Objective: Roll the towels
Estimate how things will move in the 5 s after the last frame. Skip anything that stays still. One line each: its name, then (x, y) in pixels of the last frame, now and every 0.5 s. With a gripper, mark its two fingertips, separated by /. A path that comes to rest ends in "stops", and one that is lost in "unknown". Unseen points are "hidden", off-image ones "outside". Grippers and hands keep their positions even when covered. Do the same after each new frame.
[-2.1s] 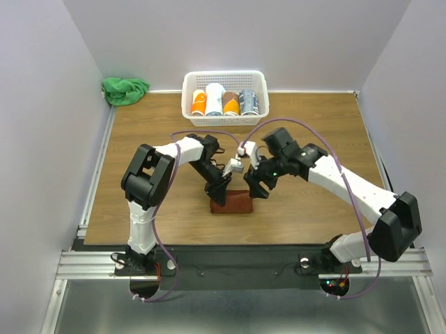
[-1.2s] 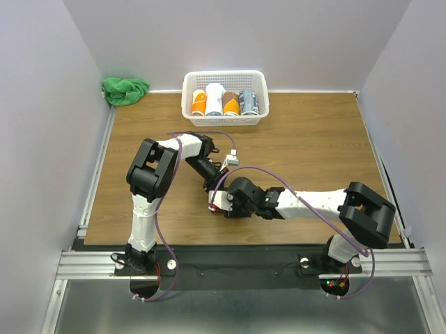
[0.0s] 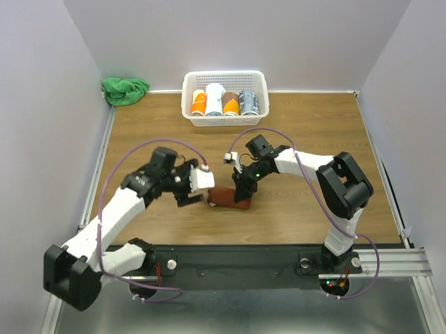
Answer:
brown towel: (229, 198) (231, 202) (234, 206) (236, 210) (240, 207) (235, 151) (213, 81) (202, 91) (200, 95) stops
robot's left gripper: (195, 175)/(198, 197) (222, 192)/(217, 214) (225, 197)/(220, 215) (226, 203)/(224, 210) (227, 209)/(225, 217) (231, 147)/(234, 154) (201, 80)/(208, 82) (196, 97)/(203, 97) (194, 101)/(201, 100) (193, 102)/(202, 101) (193, 101)/(209, 99)
robot's right gripper: (235, 201)/(236, 199) (233, 208)/(234, 206) (233, 210)/(233, 209) (234, 212)/(234, 212) (246, 198)/(251, 192) (276, 159)/(285, 153) (279, 167)/(287, 162) (278, 169)/(286, 166) stops

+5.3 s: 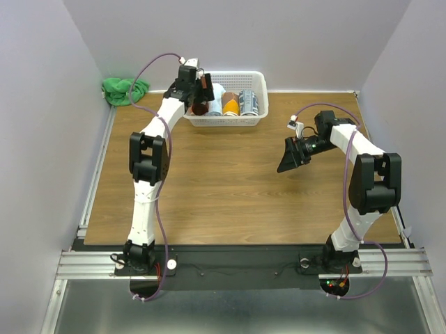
green towel: (125, 91) (125, 91) (125, 91) (125, 91) (125, 91) (128, 93) (136, 88) (176, 127) (218, 182) (224, 193) (220, 191)
robot's left gripper: (194, 97)/(213, 95) (185, 59)/(209, 62) (116, 77)/(136, 73) (120, 97)/(136, 91) (127, 102)/(137, 94) (135, 94)/(135, 94) (130, 69)/(130, 69) (170, 105)/(170, 105) (214, 151)/(214, 151) (191, 167)/(197, 176) (165, 147)/(178, 158)
robot's right gripper: (277, 171)/(286, 168) (278, 161)/(287, 157) (279, 160)/(289, 156) (277, 164)/(288, 163) (276, 164)/(288, 164) (277, 163)/(290, 164) (277, 157)/(289, 157) (282, 151)/(294, 146) (283, 158)/(295, 154) (273, 178)/(282, 173) (238, 206)/(247, 195)

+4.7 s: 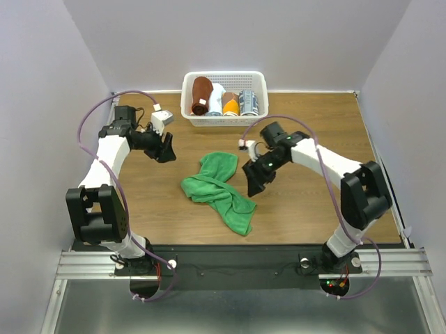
green towel: (220, 191) (222, 190) (236, 188) (248, 181) (247, 181) (247, 182) (246, 182) (245, 188) (236, 185) (235, 183) (234, 180)
robot's left gripper: (168, 150)/(177, 158) (176, 146)/(188, 159) (213, 147)/(222, 162) (206, 159)/(206, 159) (179, 174)/(184, 181) (175, 178)/(177, 187) (182, 187)/(182, 189) (179, 180)/(179, 180) (172, 169)/(172, 169) (161, 168)/(165, 179) (180, 196)/(180, 203)
robot's right gripper: (249, 195)/(256, 186) (245, 206)/(245, 205) (267, 186)/(267, 186) (299, 179)/(299, 179) (307, 181)/(307, 181) (305, 182)/(305, 182) (304, 179)/(304, 179) (315, 177)/(315, 177) (300, 176)/(300, 176) (294, 170)/(295, 169) (293, 170)/(299, 167)

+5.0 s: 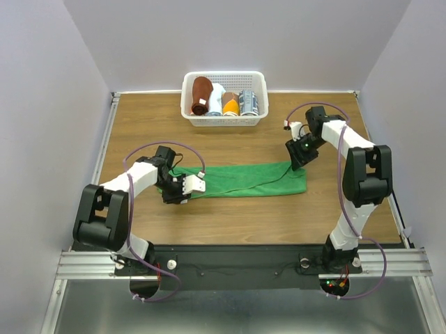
green towel: (234, 180) (234, 180) (233, 180) (233, 180) (233, 180) (234, 178) (239, 169) (241, 168) (241, 182) (237, 185) (236, 184)
robot's left gripper: (180, 196)/(180, 203) (180, 197)/(180, 197) (180, 197)/(180, 197) (180, 197)/(180, 197) (180, 197)/(180, 197) (174, 187)/(174, 187) (165, 151)/(165, 151) (153, 155)/(153, 155) (155, 156)/(155, 156) (164, 152)/(171, 158) (160, 145)/(165, 148)
robot's right gripper: (293, 170)/(300, 166) (299, 165)/(303, 162) (293, 177)/(297, 175) (286, 180)/(290, 177) (292, 177)/(294, 176) (297, 167)/(297, 167) (315, 141)/(315, 141) (335, 140)/(335, 140) (329, 144)/(329, 144) (301, 150)/(309, 146) (301, 144)/(304, 143)

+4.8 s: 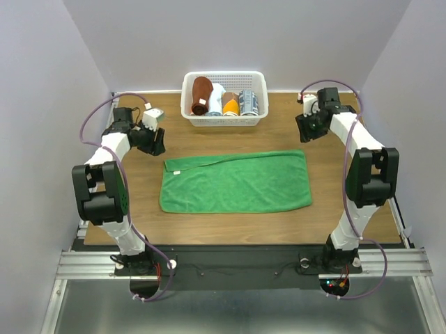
green towel: (236, 184) (236, 184) (236, 184) (236, 184) (235, 180) (236, 178) (237, 177) (237, 177) (236, 175) (235, 171) (235, 168)
robot's left gripper: (156, 145)/(165, 150) (170, 160)/(176, 169) (174, 166)/(178, 175) (173, 165)/(175, 169) (173, 148)/(173, 148) (168, 138)/(176, 144) (175, 160)/(177, 162) (177, 149)/(180, 151) (173, 144)/(173, 144) (169, 138)/(170, 138) (170, 139)/(177, 146)
robot's right gripper: (302, 140)/(309, 137) (295, 168)/(297, 167) (295, 185)/(298, 185) (299, 189)/(302, 188) (299, 189)/(302, 188) (297, 177)/(302, 175) (293, 156)/(294, 156) (297, 150)/(297, 150) (302, 150)/(302, 150) (295, 141)/(298, 140) (308, 177)/(312, 174)

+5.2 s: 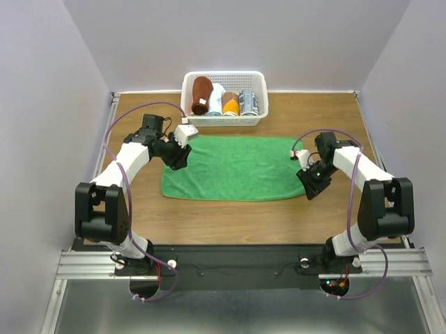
robot's left gripper: (181, 157)/(186, 165) (181, 161)/(187, 168) (182, 161)/(187, 168) (181, 163)/(186, 169) (180, 162)/(186, 168) (180, 160)/(187, 167) (180, 159)/(187, 166) (180, 159)/(187, 166) (178, 159)/(185, 167) (174, 172)/(179, 178) (163, 188)/(164, 189)
robot's right gripper: (308, 199)/(312, 195) (298, 197)/(302, 190) (300, 189)/(300, 189) (284, 170)/(287, 165) (288, 162)/(292, 158) (290, 175)/(295, 173) (286, 173)/(291, 171) (292, 171)/(292, 171) (307, 195)/(307, 195) (308, 191)/(310, 190) (302, 210)/(303, 210)

